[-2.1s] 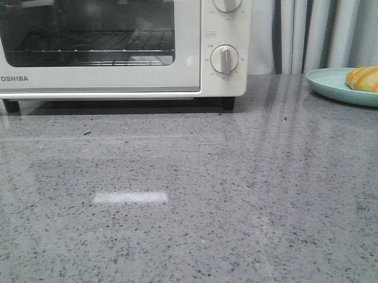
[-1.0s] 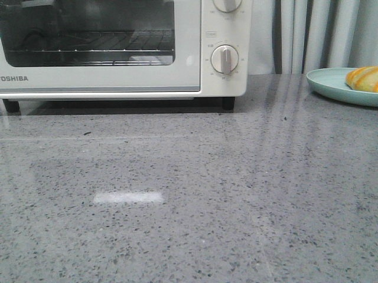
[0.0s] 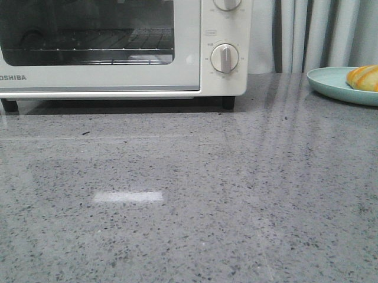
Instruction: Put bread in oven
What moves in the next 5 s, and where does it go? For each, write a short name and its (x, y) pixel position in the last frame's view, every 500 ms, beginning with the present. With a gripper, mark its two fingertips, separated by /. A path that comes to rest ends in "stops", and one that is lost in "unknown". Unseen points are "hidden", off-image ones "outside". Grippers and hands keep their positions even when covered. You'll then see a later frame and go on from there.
toaster oven door: (99, 42) (99, 42) (99, 42) (99, 42) (99, 42) (99, 44) (99, 70) (99, 110) (99, 117) stops

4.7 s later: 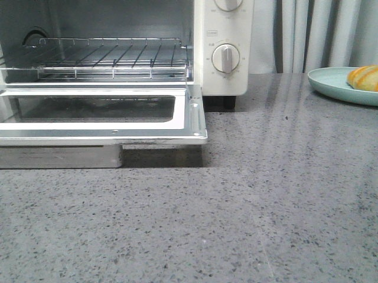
golden croissant bread: (366, 79) (367, 77) (364, 9) hidden hidden (64, 13) (96, 28) (104, 40) stops
black robot gripper: outside (377, 90)/(364, 75) outside outside outside (83, 32)/(104, 25) (95, 38)/(133, 36) (57, 18)/(95, 16) outside outside outside

